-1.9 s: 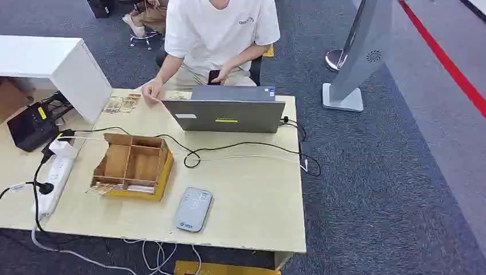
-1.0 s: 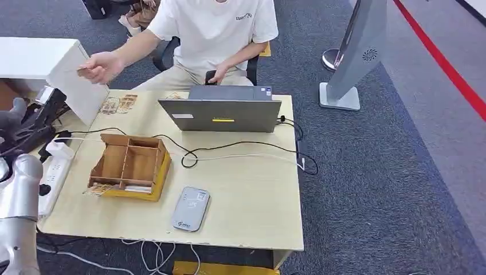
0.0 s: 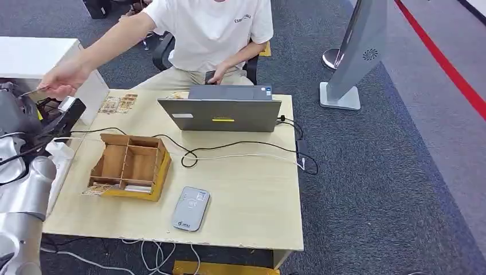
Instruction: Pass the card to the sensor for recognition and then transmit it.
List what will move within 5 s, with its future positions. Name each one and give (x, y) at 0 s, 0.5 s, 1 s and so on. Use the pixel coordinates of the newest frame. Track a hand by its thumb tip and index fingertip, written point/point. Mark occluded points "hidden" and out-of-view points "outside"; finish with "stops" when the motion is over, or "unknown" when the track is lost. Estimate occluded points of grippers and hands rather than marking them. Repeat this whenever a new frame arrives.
white ID card: (32, 92) (40, 93) (109, 106) hidden hidden hidden hidden (194, 195) (155, 143) (107, 78) (91, 49)
robot hand: (27, 99)/(13, 87) (37, 97)/(27, 89) (106, 111)/(99, 104) (147, 132)/(143, 125) (170, 156)/(169, 149) (193, 181)/(194, 173) (193, 188)/(193, 180) (193, 195)/(192, 188) (155, 146)/(152, 137) (107, 83)/(102, 72) (89, 70)/(76, 42)
human hand on the left: (40, 88)/(46, 93) (136, 115)/(132, 116) (141, 118)/(137, 119) (144, 120)/(139, 121) (144, 121)/(139, 122) (144, 122)/(139, 123) (144, 122)/(139, 123) (144, 122)/(140, 123) (122, 92)/(119, 96) (95, 55)/(93, 63) (85, 47)/(88, 53)

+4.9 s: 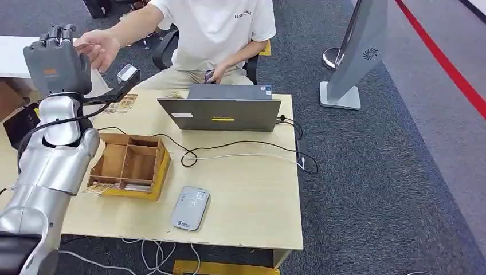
white ID card: (82, 46) (127, 62) (172, 79) (150, 104) (151, 109) stops
robot hand: (84, 54)/(71, 27) (110, 133)/(97, 105) (137, 213)/(123, 184) (117, 226)/(114, 198) (72, 232)/(73, 198) (48, 241)/(50, 201) (74, 215)/(69, 177) (97, 200)/(90, 162) (101, 202)/(95, 164) (94, 208)/(86, 170) (89, 210)/(81, 172)
human hand on the left: (76, 43)/(80, 49) (122, 64)/(121, 70) (169, 85)/(163, 90) (156, 100)/(144, 110) (157, 105)/(145, 111) (158, 105)/(146, 110) (157, 102)/(147, 110) stops

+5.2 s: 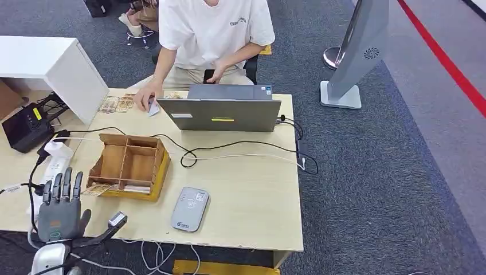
brown patterned card: (99, 188) (99, 188) (99, 188) (99, 188) (98, 187) (98, 185) (100, 185) (102, 185) (102, 185) (100, 189) (85, 226)
robot hand: (88, 210)/(80, 172) (86, 202)/(77, 165) (86, 199)/(76, 162) (87, 197)/(75, 159) (86, 193)/(79, 165) (85, 188)/(84, 180) (88, 187)/(88, 181) (91, 185)/(88, 172) (94, 181)/(83, 150) (94, 183)/(81, 147) (98, 187)/(86, 151)

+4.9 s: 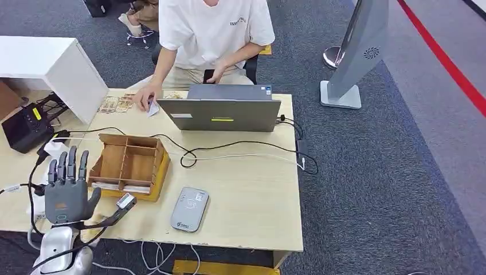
brown patterned card: (85, 226) hidden hidden hidden (99, 187) (109, 187) (121, 194) (125, 187) (125, 192) (121, 198) (121, 198)
robot hand: (98, 188)/(86, 151) (101, 185)/(87, 148) (101, 183)/(88, 146) (104, 187)/(94, 151) (107, 190)/(100, 156) (111, 191)/(105, 157) (118, 199)/(120, 161) (121, 204)/(125, 166) (123, 205)/(126, 169) (116, 203)/(117, 163) (116, 203)/(116, 163)
human hand on the left: (155, 101)/(147, 110) (155, 101)/(147, 110) (177, 90)/(174, 99) (142, 126)/(137, 136) (107, 161)/(100, 174) (114, 178)/(113, 187) (117, 160)/(106, 173) (141, 100)/(134, 107) (134, 125)/(109, 134) (131, 132)/(107, 139) (133, 134)/(108, 138)
human hand on the right: (207, 81)/(215, 84) (207, 81)/(215, 84) (208, 82)/(216, 85) (214, 83)/(219, 86) (219, 83)/(223, 87) (221, 84)/(224, 87) (221, 84)/(224, 87) (218, 83)/(222, 87) (213, 84)/(219, 87) (209, 84)/(217, 86) (208, 83)/(217, 86)

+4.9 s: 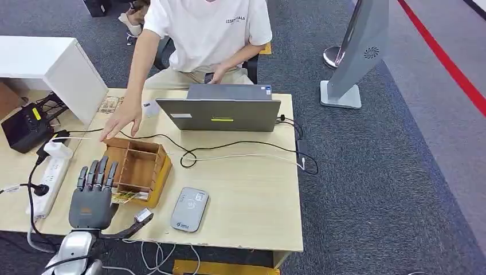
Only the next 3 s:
brown patterned card: (121, 198) (121, 198) (123, 195) (125, 193) (126, 184) (128, 153) (129, 121)
robot hand: (115, 203)/(115, 163) (119, 204)/(120, 166) (118, 199)/(120, 178) (118, 195)/(120, 188) (119, 188)/(120, 181) (117, 160)/(118, 153) (114, 133)/(115, 125)
human hand on the left: (133, 134)/(108, 138) (134, 134)/(107, 139) (134, 134)/(107, 139) (135, 134)/(108, 139) (133, 131)/(108, 136) (125, 114)/(111, 123) (116, 98)/(114, 110)

